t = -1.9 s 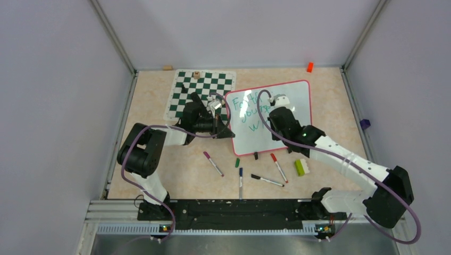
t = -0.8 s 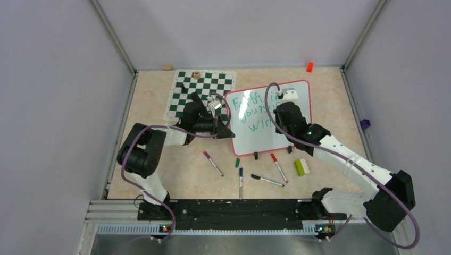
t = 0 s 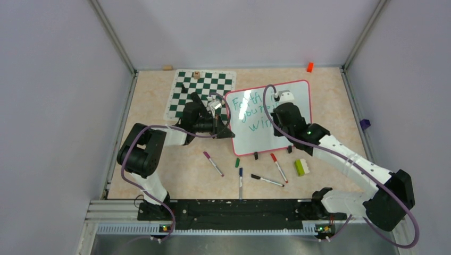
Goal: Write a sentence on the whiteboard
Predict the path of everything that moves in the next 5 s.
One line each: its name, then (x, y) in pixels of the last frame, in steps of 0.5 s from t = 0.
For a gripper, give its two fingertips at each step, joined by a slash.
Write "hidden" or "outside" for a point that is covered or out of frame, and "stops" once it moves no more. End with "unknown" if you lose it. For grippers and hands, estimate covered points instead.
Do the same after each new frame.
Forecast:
robot's left gripper: (234, 135)/(235, 135) (234, 135)/(235, 135) (234, 135)/(235, 135) (234, 135)/(234, 135) (234, 135)/(234, 135) (234, 135)/(234, 135) (227, 131)/(235, 137) (201, 123)/(216, 126) (200, 141)/(212, 139) (220, 160)/(232, 161) (231, 159)/(239, 160)
robot's right gripper: (276, 124)/(277, 124) (280, 127)/(281, 127) (277, 129)/(278, 129) (280, 122)/(282, 122) (284, 124)/(286, 124) (284, 131)/(285, 131) (289, 127)/(291, 127) (296, 125)/(297, 125) stops

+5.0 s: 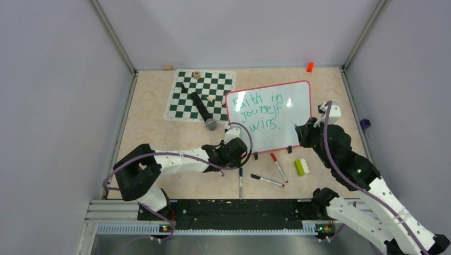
green marker: (301, 128) (301, 128) (282, 135) (261, 145) (249, 139) (244, 140) (240, 141) (238, 138) stops
green marker cap: hidden hidden hidden (212, 131) (219, 129) stops
robot's left gripper: (231, 159)/(239, 160) (234, 160)/(237, 160) (226, 159)/(226, 159) (211, 129)/(211, 129) (217, 127)/(217, 126) stops
robot's right gripper: (298, 127)/(300, 127) (298, 126)/(300, 125) (289, 128)/(291, 127) (262, 143)/(263, 142) (249, 138)/(250, 137) (242, 139)/(243, 138) (240, 140)/(241, 139) (238, 136)/(239, 135) stops

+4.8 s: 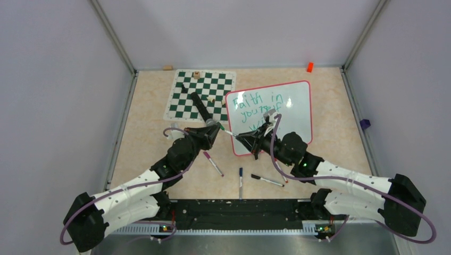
green marker: (237, 137) (237, 137) (237, 137) (237, 136) (239, 134) (242, 132) (243, 127) (248, 129) (253, 145) (258, 164) (261, 165)
green marker cap: (221, 127) (222, 127) (222, 127) (222, 127) (226, 126) (230, 125) (234, 119) (238, 122) (242, 141) (247, 161) (249, 162)
robot's left gripper: (219, 124)/(219, 124) (219, 125)/(219, 124) (219, 125)/(219, 125) (219, 125)/(219, 125) (220, 125)/(220, 125) (227, 125)/(227, 125) (232, 123)/(232, 123) (247, 138)/(247, 137) (211, 148)/(219, 140) (202, 154)/(219, 151) (193, 148)/(213, 149)
robot's right gripper: (237, 135)/(238, 135) (237, 135)/(238, 135) (237, 135)/(238, 135) (238, 135)/(239, 134) (236, 134)/(237, 133) (238, 129)/(239, 129) (240, 126)/(241, 125) (246, 127)/(247, 126) (252, 143)/(253, 143) (254, 165)/(256, 164) (264, 148)/(278, 146)

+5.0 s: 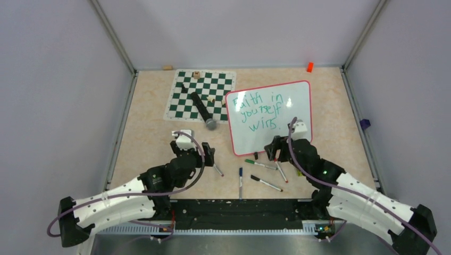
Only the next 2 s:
robot's left gripper: (192, 147)/(212, 148) (156, 138)/(177, 132) (154, 129)/(173, 125) (153, 124)/(172, 120) (154, 123)/(173, 120)
robot's right gripper: (266, 146)/(280, 145) (309, 130)/(330, 137) (309, 127)/(329, 132) (305, 122)/(324, 125) (306, 121)/(326, 125)

